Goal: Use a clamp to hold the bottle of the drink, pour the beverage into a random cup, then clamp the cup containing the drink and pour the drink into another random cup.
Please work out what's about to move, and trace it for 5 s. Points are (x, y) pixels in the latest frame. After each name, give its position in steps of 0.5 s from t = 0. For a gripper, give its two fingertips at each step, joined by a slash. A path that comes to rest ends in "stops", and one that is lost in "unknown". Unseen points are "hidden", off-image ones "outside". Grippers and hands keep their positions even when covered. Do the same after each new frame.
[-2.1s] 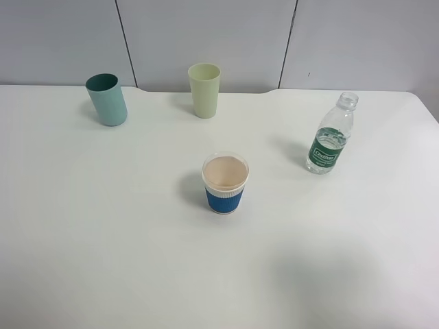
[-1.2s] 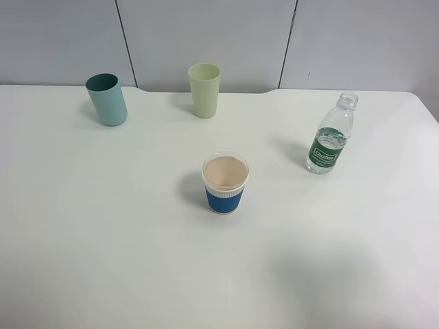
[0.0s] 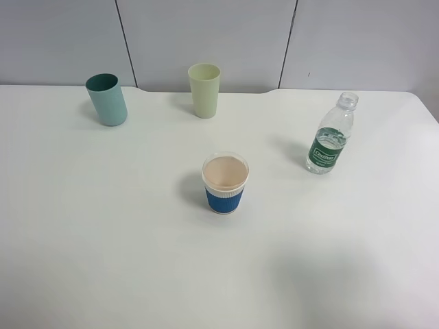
black robot gripper: outside outside outside outside outside outside outside (376, 138)/(428, 136) (343, 152)/(401, 149) (315, 166)/(370, 161) (307, 156)/(358, 150)

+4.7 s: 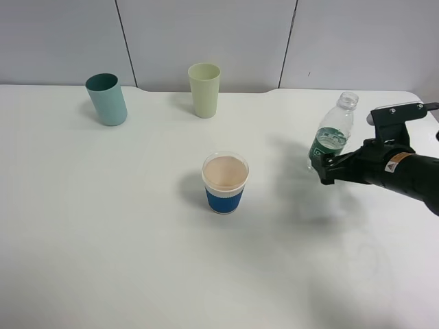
clear plastic bottle with green label: (332, 135) (332, 135) (332, 135) (332, 135) (331, 134) (342, 120) (341, 86) (306, 68) (279, 92) (275, 109) (274, 108)
black robot gripper: (311, 160)/(364, 155) (304, 152)/(354, 146) (303, 153)/(352, 143) (303, 145)/(351, 137) (311, 143)/(342, 140) (319, 132)/(352, 128) (320, 103)/(354, 92) (291, 88)/(320, 71) (273, 110)/(288, 81) (272, 126)/(278, 92) (277, 123)/(271, 90)

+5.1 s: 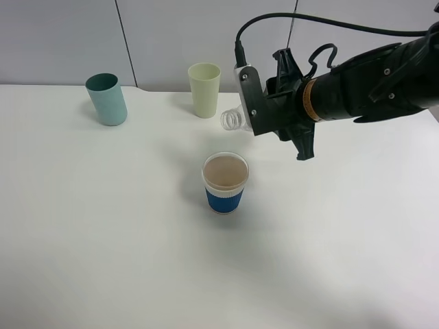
clear plastic bottle with green label: (274, 107) (274, 104) (274, 103) (275, 101) (273, 101) (272, 101) (272, 102) (272, 102) (267, 100) stops
black robot gripper: (278, 122)/(270, 89) (281, 117)/(267, 87) (282, 115)/(265, 87) (285, 114)/(266, 85) (284, 112)/(265, 85) (283, 111)/(262, 87) (283, 110)/(261, 88) (283, 110)/(260, 89) (279, 107)/(255, 86) (277, 105)/(253, 84) (277, 105)/(253, 84)

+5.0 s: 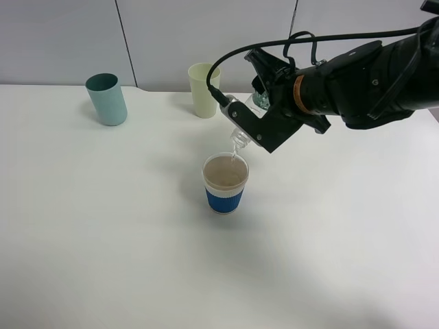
clear plastic bottle with green label: (265, 97) (263, 99) (258, 96) (254, 94) (251, 93) (248, 95) (247, 97) (250, 97) (278, 80) (296, 81) (301, 88)
black robot gripper: (277, 105)/(253, 84) (276, 103)/(249, 87) (272, 100)/(243, 85) (268, 96)/(237, 83) (266, 94)/(233, 83) (263, 95)/(230, 87) (262, 96)/(229, 90) (261, 108)/(241, 79) (268, 99)/(288, 77) (277, 96)/(312, 87) (282, 106)/(315, 93)

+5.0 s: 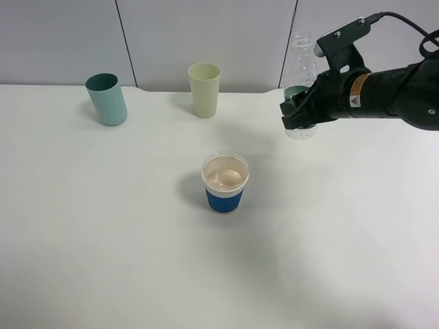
clear plastic bottle with green label: (300, 88) (307, 85) (298, 95) (296, 110) stops
black robot gripper: (282, 107)/(315, 93) (287, 98)/(318, 94) (281, 108)/(310, 103) (278, 119)/(308, 114) (269, 118)/(315, 112) (275, 84)/(325, 79) (313, 47)/(368, 42) outside outside outside outside

